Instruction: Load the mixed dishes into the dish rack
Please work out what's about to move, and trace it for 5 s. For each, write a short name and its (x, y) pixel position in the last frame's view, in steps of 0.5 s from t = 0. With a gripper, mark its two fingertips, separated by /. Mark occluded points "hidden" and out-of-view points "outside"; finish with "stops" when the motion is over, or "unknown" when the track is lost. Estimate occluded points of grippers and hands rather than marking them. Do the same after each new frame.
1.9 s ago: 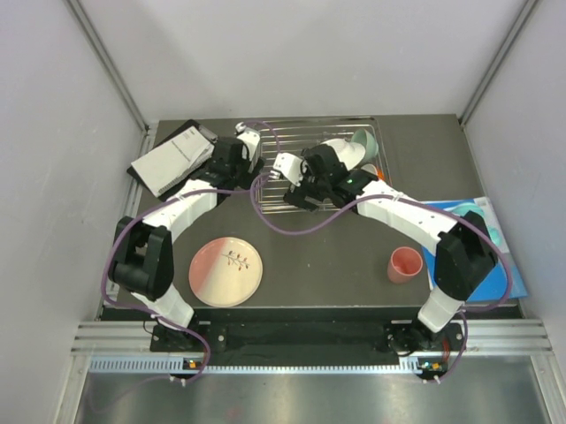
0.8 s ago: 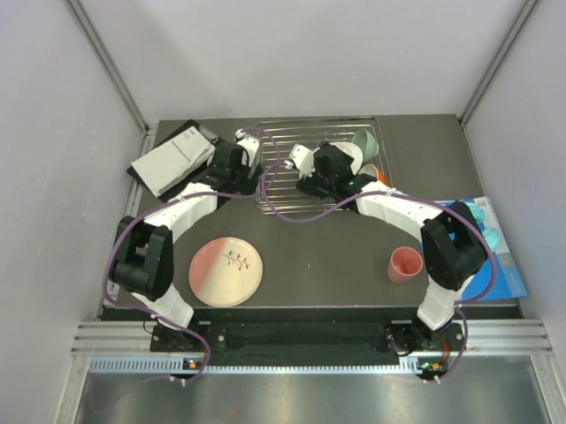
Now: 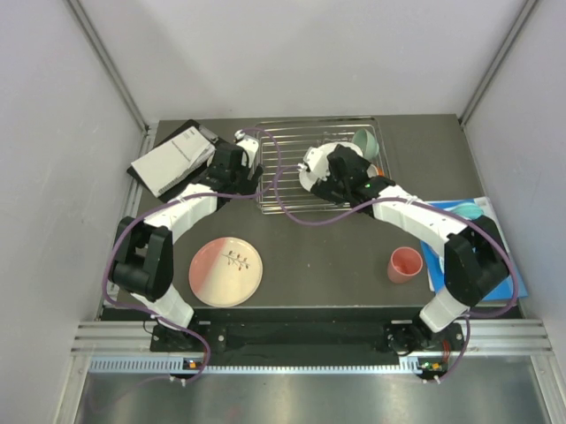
white deep plate: (330, 166) (330, 166) (327, 163) (325, 155) (322, 148) (321, 146) (324, 147) (328, 159) (330, 167) stops
robot's left gripper: (223, 175)/(250, 186) (223, 175)/(250, 186) (223, 176)/(250, 186) (223, 180)/(250, 190) (224, 180)/(251, 190) (225, 181)/(252, 191) (226, 182)/(253, 192) (226, 182)/(253, 192) (227, 183)/(254, 194) (228, 181)/(255, 191) (232, 168)/(259, 177)
robot's right gripper: (338, 190)/(354, 163) (346, 189)/(363, 165) (344, 179)/(361, 158) (332, 163)/(342, 151) (331, 153)/(335, 147) (335, 141)/(339, 137) (345, 141)/(349, 138) (360, 138)/(362, 137) (368, 138)/(371, 137) (363, 166)/(392, 149) (358, 180)/(375, 154)

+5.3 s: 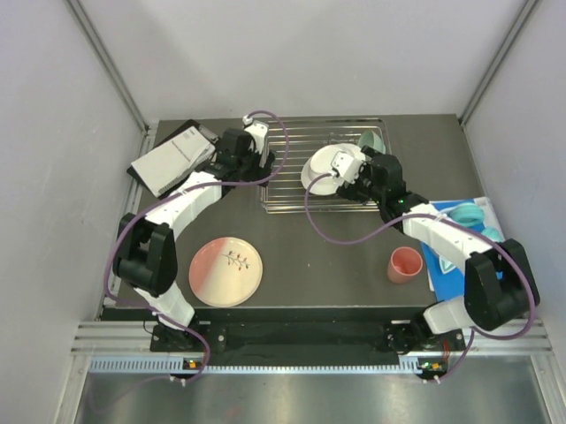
wire dish rack: (327, 166) (327, 166) (327, 166) (327, 166) (327, 168) (328, 173) (328, 177) stops
white deep plate: (331, 170) (331, 170) (328, 167) (326, 163) (323, 153) (320, 145) (321, 145) (325, 144) (330, 142) (334, 142) (335, 137)
green bowl: (371, 148) (371, 148) (371, 148) (370, 147) (370, 150) (373, 157) (374, 160) (374, 163) hidden (371, 167) (371, 167)
orange and white bowl: hidden hidden hidden (376, 177) (375, 180) (373, 190) (373, 197) (373, 202) (373, 201) stops
robot's left gripper: (239, 165)/(267, 174) (240, 165)/(267, 175) (249, 173)/(275, 182) (254, 184)/(272, 192) (259, 188)/(269, 193) (258, 192)/(267, 196) (256, 196)/(265, 201) (256, 197)/(264, 202) (256, 197)/(262, 200) stops
robot's right gripper: (357, 184)/(374, 157) (352, 187)/(367, 160) (346, 180)/(359, 156) (340, 176)/(350, 157) (338, 156)/(341, 150) (332, 149)/(332, 149) (339, 154)/(339, 153) (351, 153)/(351, 153) (367, 149)/(367, 149) (368, 147)/(368, 147) (367, 143)/(368, 143)

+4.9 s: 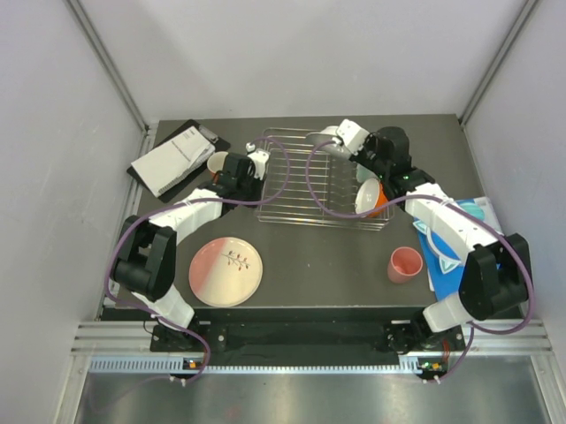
wire dish rack: (325, 178) (324, 181) (322, 184) (320, 187) (319, 187) (317, 184) (316, 182) (316, 185) (316, 188) (315, 195) (314, 202)
white deep plate: (333, 141) (342, 111) (340, 113) (342, 128) (344, 140) (341, 139) (342, 141) (345, 149) (344, 151) (342, 158) (343, 165)
green bowl: (371, 167) (371, 169) (372, 174) (372, 179) (371, 181) (367, 178) (365, 176) (367, 178) (367, 178) (367, 184) (366, 192)
orange and white bowl: (371, 198) (370, 201) (367, 207) (365, 213) (364, 213) (363, 209) (362, 208) (362, 213) (363, 215) (365, 224) (364, 233)
robot's left gripper: (254, 197)/(260, 199) (253, 197)/(258, 199) (250, 196)/(254, 198) (248, 195)/(253, 198) (248, 195)/(253, 198) (246, 194)/(251, 197) (246, 195)/(251, 197) (246, 195)/(251, 198) (246, 201)/(250, 203) (246, 215)/(251, 216) (244, 219)/(248, 221)
robot's right gripper: (368, 143)/(368, 143) (373, 118)/(373, 118) (369, 125)/(369, 124) (370, 132)/(370, 132) (370, 146)/(370, 146) (366, 142)/(366, 142) (380, 160)/(392, 150) (379, 154)/(408, 137) (385, 150)/(421, 148) (375, 184)/(407, 190) (380, 198)/(410, 210)

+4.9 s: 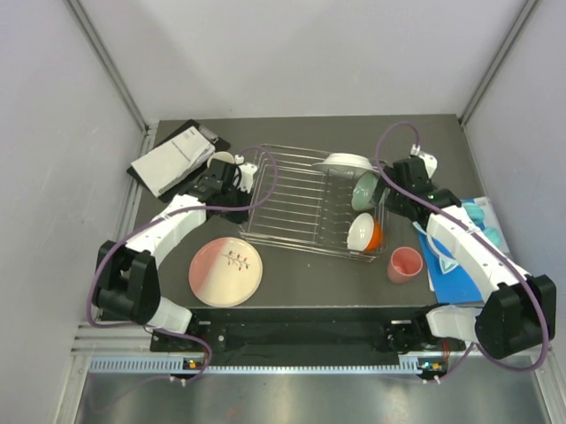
wire dish rack: (314, 201) (314, 205) (314, 205) (314, 205) (315, 203) (317, 197) (319, 190) stops
white deep plate: (343, 164) (342, 167) (342, 167) (342, 167) (343, 165) (343, 159) (341, 151) stops
green bowl: (366, 192) (366, 193) (366, 193) (366, 193) (368, 191) (368, 183) (366, 172) stops
orange and white bowl: (363, 232) (364, 234) (364, 234) (364, 234) (366, 231) (370, 220) (371, 206) (371, 211) stops
robot's left gripper: (244, 218)/(248, 219) (240, 222)/(255, 229) (215, 179)/(243, 188) (186, 242)/(209, 262) (181, 241)/(203, 258) (189, 244)/(209, 263) (196, 250)/(213, 268) (209, 250)/(210, 251) (214, 252)/(214, 252) (218, 246)/(218, 246) (225, 239)/(225, 239)
robot's right gripper: (378, 198)/(408, 209) (377, 201)/(407, 213) (377, 196)/(408, 205) (321, 252)/(344, 240) (314, 284)/(334, 277) (339, 248)/(360, 248) (327, 246)/(353, 244) (287, 275)/(308, 267) (260, 283)/(279, 272) (254, 283)/(272, 272) (258, 281)/(269, 274)

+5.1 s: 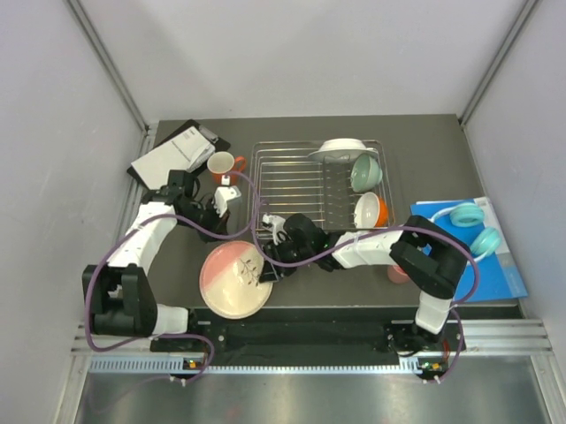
pink and cream plate: (236, 280) (226, 286) (239, 282) (274, 226) (308, 184) (330, 172) (332, 174) (330, 179) (329, 183) (327, 188) (326, 188)
robot's left gripper: (231, 239)/(231, 239) (244, 235)/(244, 235) (191, 174)/(209, 182) (197, 189)/(213, 193) (201, 198)/(216, 201) (203, 199)/(217, 202) (203, 200)/(217, 203) (203, 200)/(217, 203) (203, 200)/(217, 203) (203, 199)/(218, 201) (197, 186)/(212, 187)
robot's right gripper: (259, 279)/(265, 275) (253, 271)/(253, 270) (263, 266)/(264, 265) (287, 223)/(288, 222) (338, 170)/(339, 169) (343, 169)/(344, 168) (347, 175)/(348, 174) (343, 177)/(344, 176) (343, 180)/(343, 178) (344, 192)/(351, 178) (345, 203)/(364, 173)

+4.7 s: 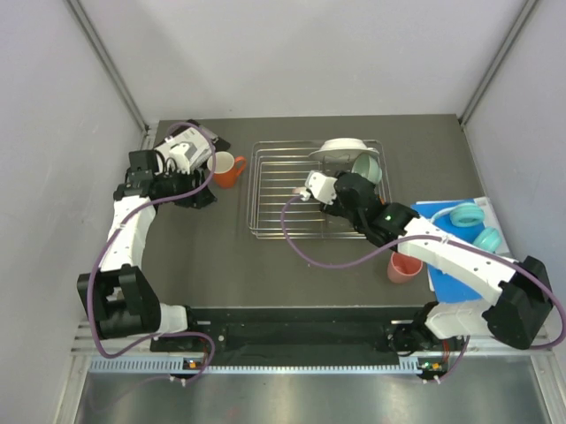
orange mug: (224, 170) (224, 170) (227, 170) (228, 173) (219, 184) (221, 174) (230, 172) (246, 177) (248, 180) (245, 190) (244, 192)
robot's left gripper: (202, 196)/(216, 199) (194, 172)/(209, 172) (209, 168)/(224, 167) (215, 173)/(221, 173) (207, 184)/(209, 183) (202, 147)/(204, 149) (213, 152)/(215, 154) (239, 159)/(241, 161) (237, 161)/(239, 164) (236, 172)/(237, 175) (223, 170)/(246, 199)
robot's right gripper: (347, 198)/(356, 180) (342, 196)/(367, 166) (333, 196)/(364, 170) (324, 199)/(355, 176) (304, 208)/(333, 186) (274, 204)/(281, 200) (288, 197)/(271, 199) (268, 190)/(253, 200) (256, 194)/(253, 198) (250, 208)/(249, 209) (252, 209)/(252, 210)

